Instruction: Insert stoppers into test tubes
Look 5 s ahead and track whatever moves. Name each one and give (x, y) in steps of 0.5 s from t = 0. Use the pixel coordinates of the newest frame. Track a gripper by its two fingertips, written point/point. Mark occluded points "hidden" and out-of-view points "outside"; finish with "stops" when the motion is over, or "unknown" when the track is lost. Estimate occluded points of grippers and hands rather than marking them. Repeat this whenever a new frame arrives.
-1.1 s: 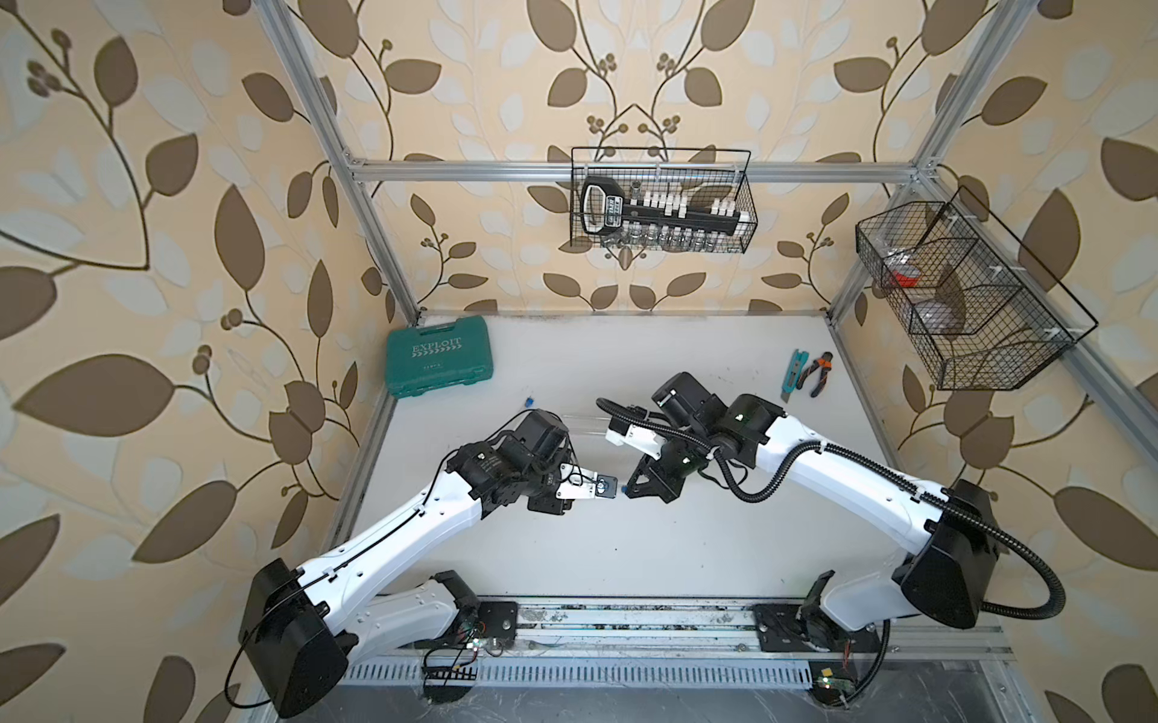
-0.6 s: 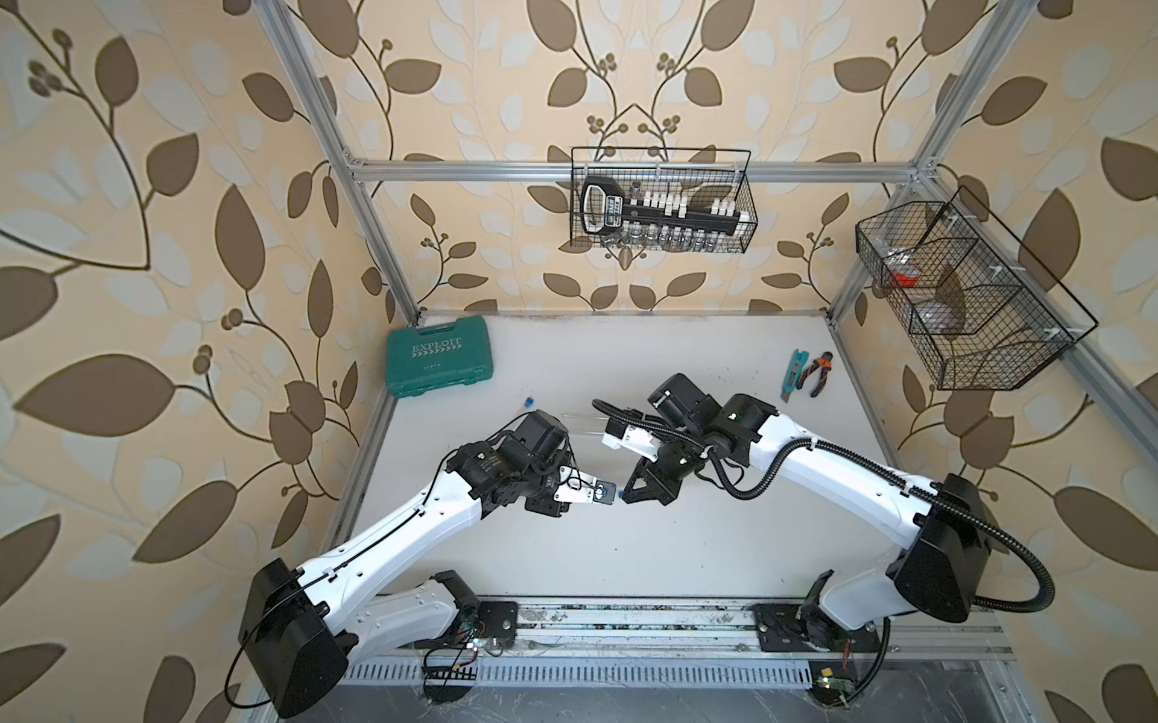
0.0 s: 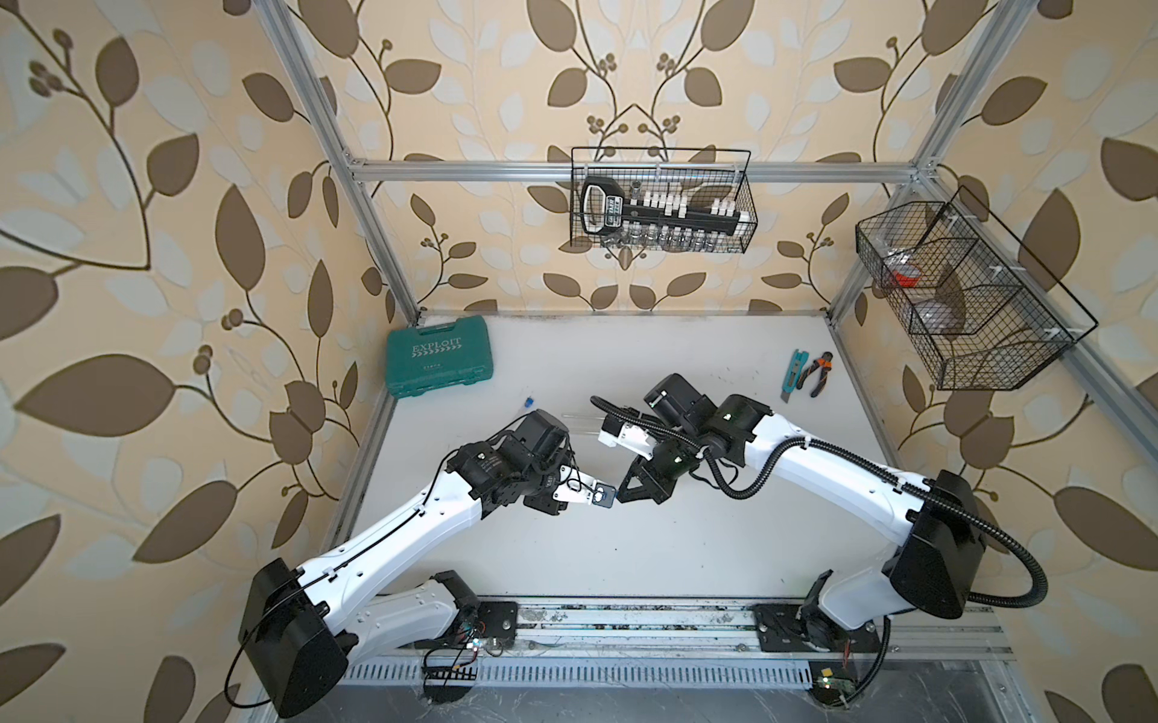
clear test tube: (581, 486) (611, 498) (623, 493) (626, 452) (628, 447) (627, 450) (618, 460) (587, 475) stops
blue stopper: (619, 495) (650, 508) (660, 491) (645, 421) (642, 413) (642, 421) (649, 440) (624, 470) stops
robot's left gripper: (581, 481)/(579, 487) (625, 491)/(622, 498) (626, 482)/(626, 489) (633, 449)/(636, 454) (636, 444)/(639, 449) (636, 446)/(639, 451) (625, 461)/(628, 467) (574, 482)/(575, 488) (577, 476)/(578, 482) stops
robot's right gripper: (618, 496)/(618, 494) (589, 441)/(595, 431) (666, 377)/(676, 376) (662, 396)/(667, 410) (649, 401)/(651, 416) (641, 414)/(643, 425) (679, 356)/(680, 374) (716, 384)/(731, 398) (720, 395)/(736, 408) stops

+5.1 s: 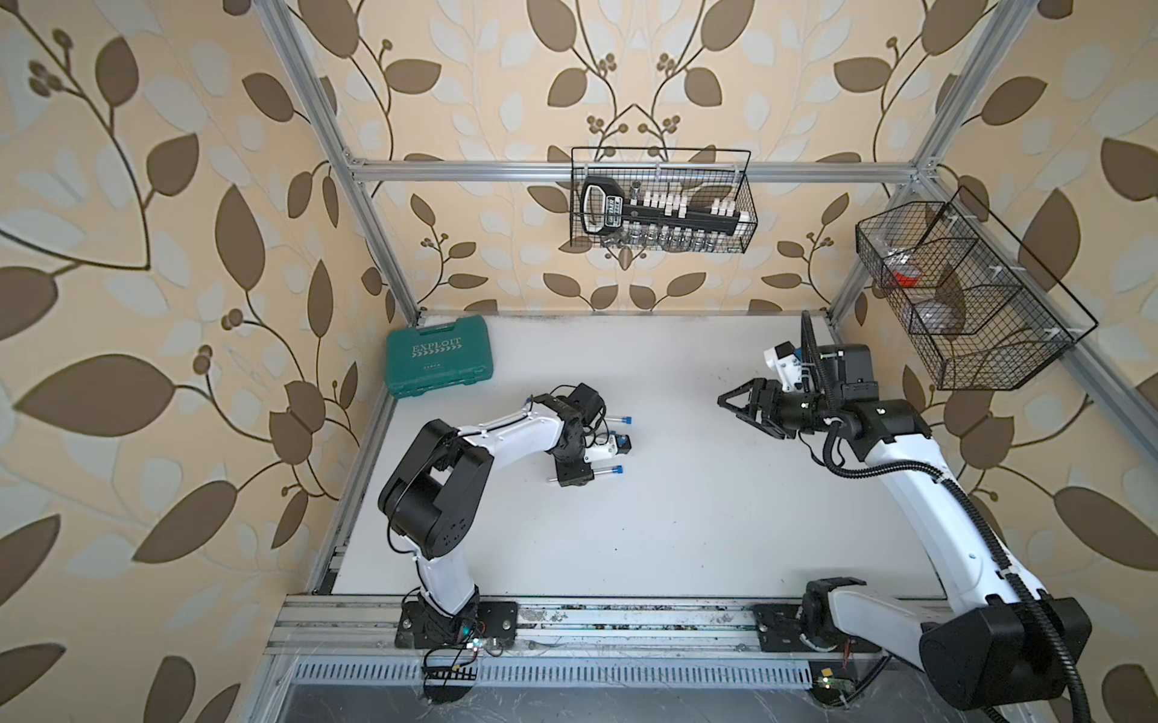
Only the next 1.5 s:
robot's left gripper: (577, 461)/(581, 483) (506, 398)/(548, 416) (454, 425)/(499, 422) (465, 425)/(507, 422)
robot's right gripper: (720, 400)/(736, 413) (749, 400)/(778, 411) (757, 413)/(791, 416) (750, 414)/(793, 416)

